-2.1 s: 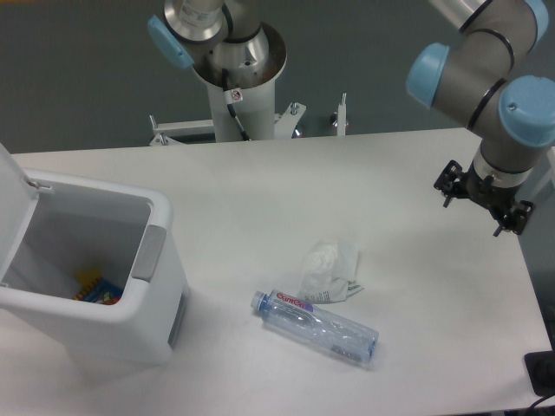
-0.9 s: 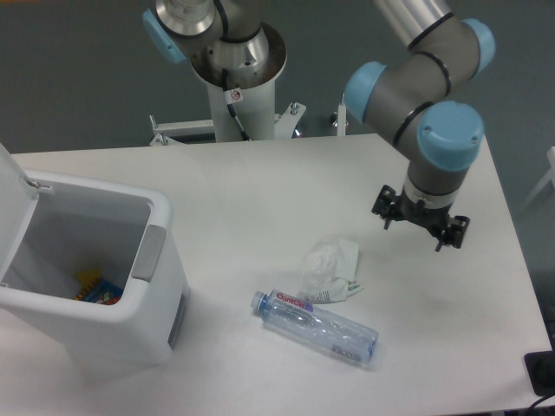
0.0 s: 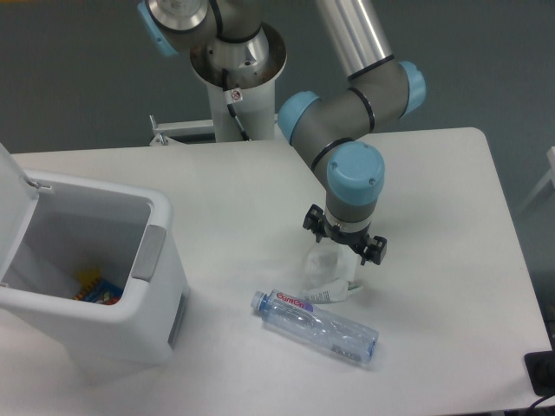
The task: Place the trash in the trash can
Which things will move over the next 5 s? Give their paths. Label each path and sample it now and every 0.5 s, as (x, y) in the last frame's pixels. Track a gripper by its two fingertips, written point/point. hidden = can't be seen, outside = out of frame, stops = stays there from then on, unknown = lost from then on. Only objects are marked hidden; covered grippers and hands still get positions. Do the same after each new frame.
crumpled white plastic wrapper: (330, 272) (322, 274) (317, 275) (317, 276) (265, 264) (183, 242) (91, 220) (94, 290) (99, 286) stops
gripper: (359, 260)/(318, 239) (346, 261)/(331, 254) (344, 262)/(344, 262) (348, 267)/(348, 267) (301, 251)/(301, 251) (216, 215)/(216, 215) (128, 212)/(128, 212) (133, 243)/(81, 204) (287, 270)/(223, 245) (377, 284)/(323, 277) (381, 291)/(338, 306)

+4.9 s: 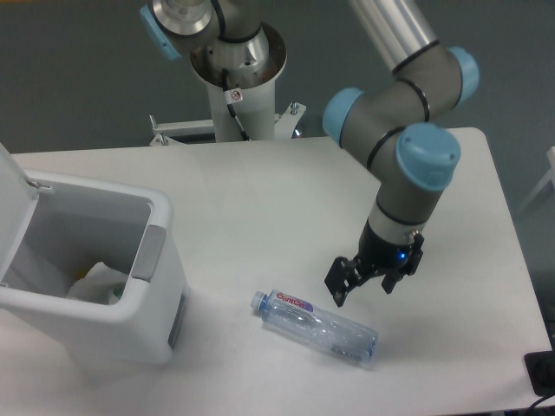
clear plastic water bottle: (317, 328) (317, 328) (316, 327) (321, 318) (331, 306) (343, 307) (336, 309) (241, 290) (98, 273) (87, 271) (76, 270)
gripper: (387, 286)/(342, 298) (382, 315)/(344, 340) (373, 326)/(336, 353) (361, 337)/(347, 349) (363, 336)/(350, 347) (381, 338)/(367, 348) (379, 341)/(361, 348) (285, 319)/(257, 316) (99, 297)/(64, 286) (46, 308)/(13, 291) (82, 312)/(6, 273)

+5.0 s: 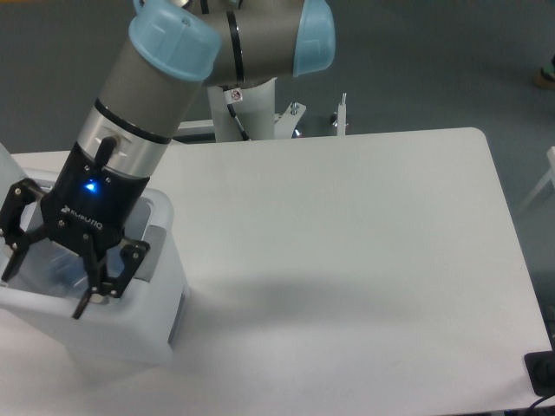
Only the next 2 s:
gripper: (82, 312)/(6, 273) (213, 312)/(134, 284) (390, 312)/(328, 301) (452, 282)/(397, 280) (443, 260)/(391, 244)

